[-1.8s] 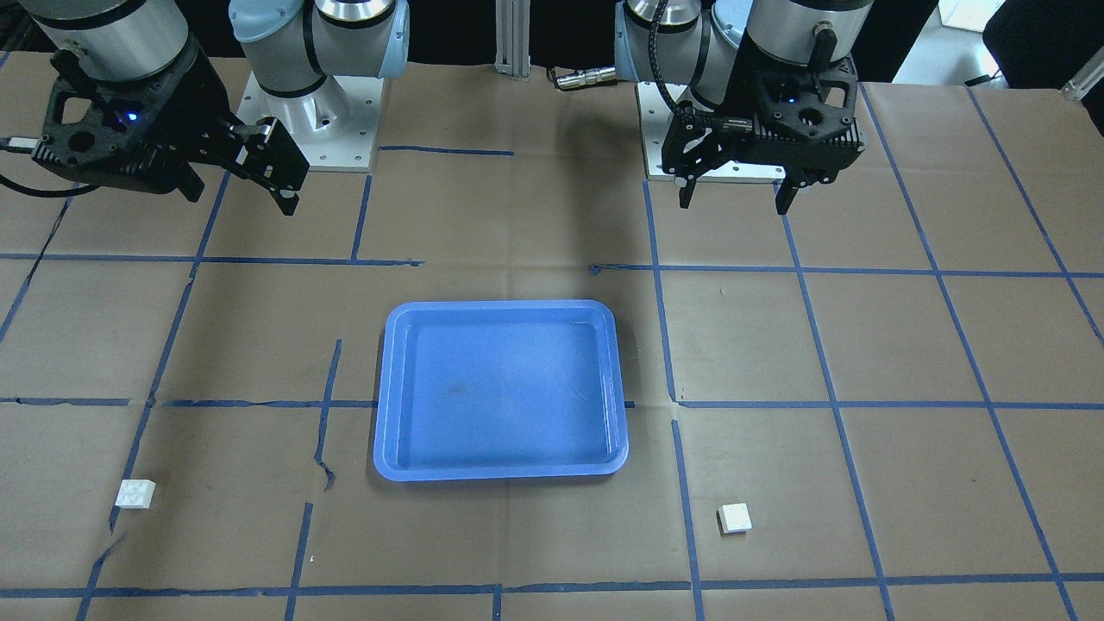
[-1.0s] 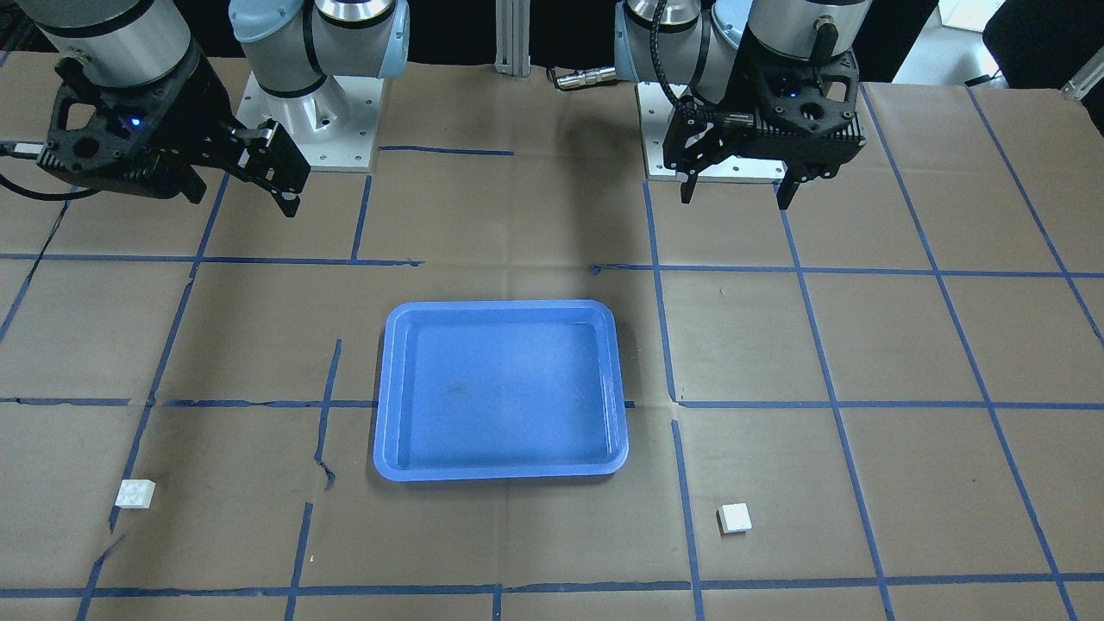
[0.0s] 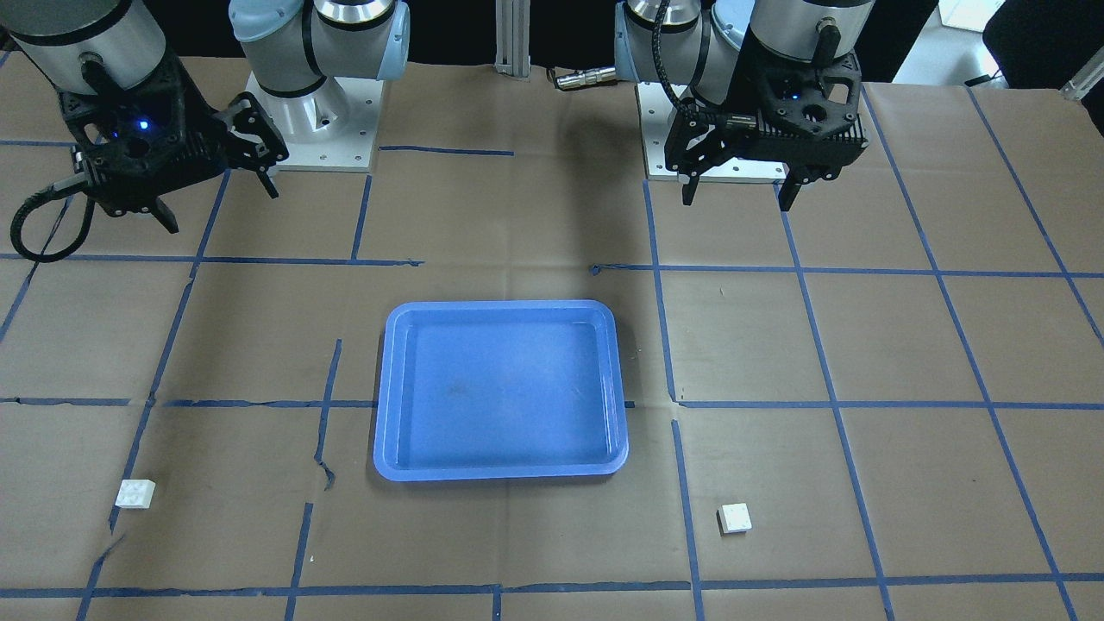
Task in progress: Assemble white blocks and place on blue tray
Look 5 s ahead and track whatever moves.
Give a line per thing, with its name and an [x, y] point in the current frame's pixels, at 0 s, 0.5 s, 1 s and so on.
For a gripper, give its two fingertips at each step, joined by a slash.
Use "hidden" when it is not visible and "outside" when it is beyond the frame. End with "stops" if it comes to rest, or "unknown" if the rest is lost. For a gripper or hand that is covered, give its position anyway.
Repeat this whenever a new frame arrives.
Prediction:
robot's left gripper: [777, 206]/[690, 200] [777, 206]/[690, 200] [777, 206]/[690, 200] [777, 202]/[690, 197] [777, 196]/[689, 190] [777, 195]/[689, 189] [777, 195]/[689, 189] [776, 195]/[688, 189] [776, 196]/[689, 189] [775, 199]/[688, 193] [789, 235]/[703, 231]
robot's right gripper: [273, 195]/[181, 224] [199, 211]/[124, 270] [101, 258]/[50, 335] [51, 311]/[16, 389] [88, 390]/[56, 466] [121, 434]/[96, 504] [137, 440]/[117, 507] [149, 438]/[131, 502] [151, 454]/[138, 498] [147, 467]/[137, 496] [124, 477]/[114, 504]

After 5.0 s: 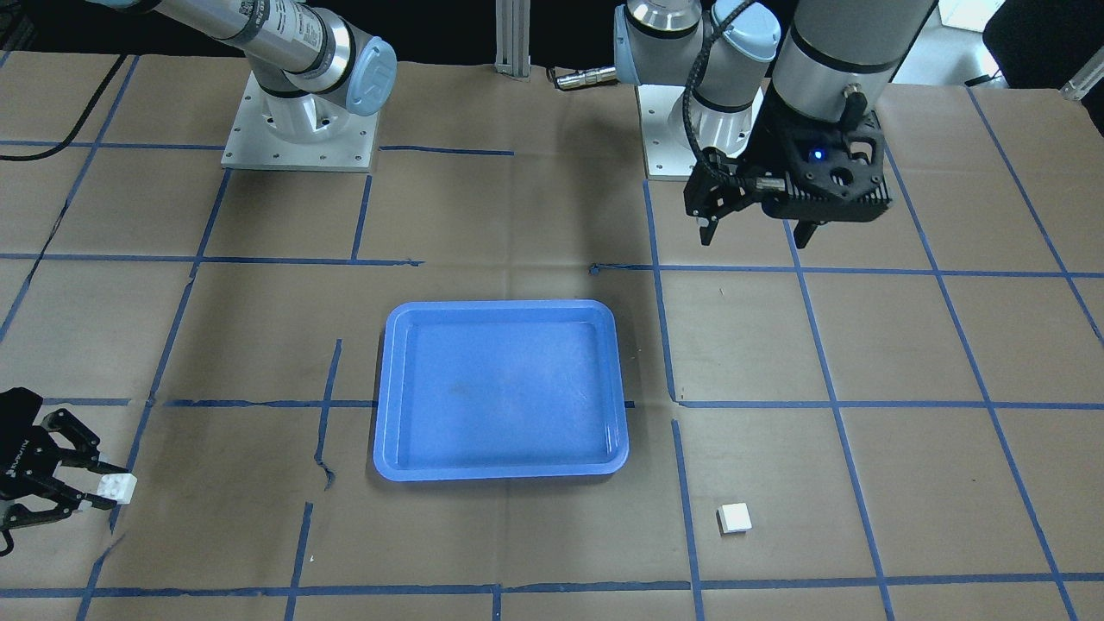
small white block: [116, 488] [149, 439] [191, 395] [239, 353] [244, 352] stops
small white block: [735, 517] [735, 517] [735, 517] [735, 517] [730, 517] [699, 498] [607, 439] [535, 391] [514, 370] hidden hidden
robot's left gripper: [792, 245]/[707, 242] [802, 395]/[725, 397] [788, 507]/[720, 510] [778, 523]/[718, 527] [755, 523]/[728, 525] [702, 504]/[677, 499] [575, 430]/[555, 414] [518, 385]/[515, 364] [510, 378]/[511, 357] [506, 382]/[506, 362] [505, 391]/[504, 348]
robot's right gripper: [122, 477]/[112, 504] [135, 441]/[125, 469] [206, 366]/[200, 392] [245, 343]/[239, 367] [250, 343]/[244, 367] stops

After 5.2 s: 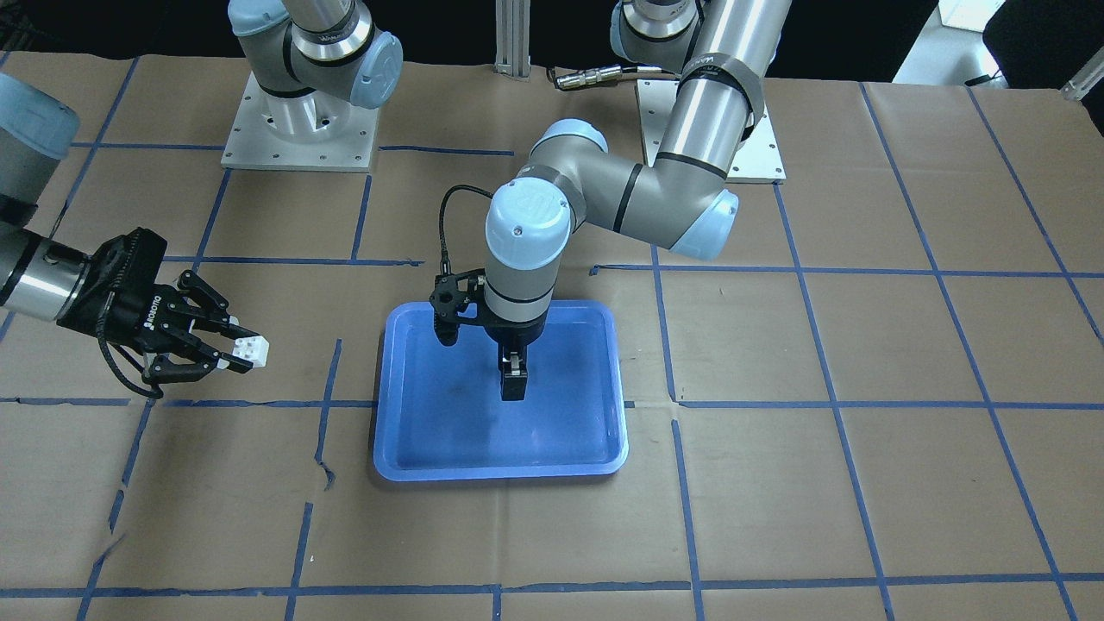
small white block: [250, 352] [286, 354] [327, 357] [378, 362] [430, 367] [469, 371] [481, 371] [484, 372] stops
robot's left gripper: [507, 391]/[505, 336] [535, 358]/[526, 298] [604, 317]/[574, 258] [665, 262]/[597, 224] [708, 228]/[625, 215] [715, 219]/[631, 212] stops
robot's right gripper: [257, 343]/[251, 367] [274, 340]/[268, 365] [342, 349]/[338, 373] [427, 348]/[423, 371] [465, 360]/[461, 382] [473, 365]/[470, 386] [484, 363]/[481, 384] [488, 363]/[485, 384] stops

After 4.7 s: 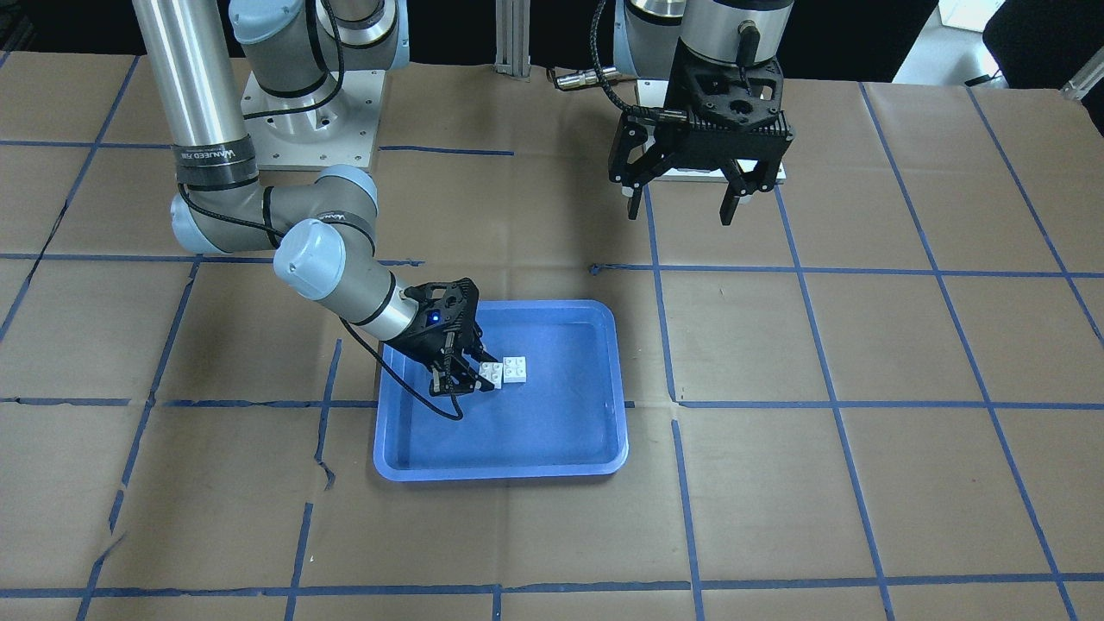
robot's left gripper: [720, 221]/[635, 215] [720, 220]/[636, 215] [724, 211]/[640, 206] [753, 198]/[668, 195] stops
robot's right gripper: [494, 366]/[491, 387] [496, 365]/[493, 385] [499, 363]/[496, 384] [499, 363]/[497, 384] [499, 362]/[496, 384] [500, 361]/[496, 385] [496, 350]/[489, 395] [480, 338]/[465, 393] [438, 316]/[408, 373] [391, 293]/[330, 339] [307, 251]/[220, 262]

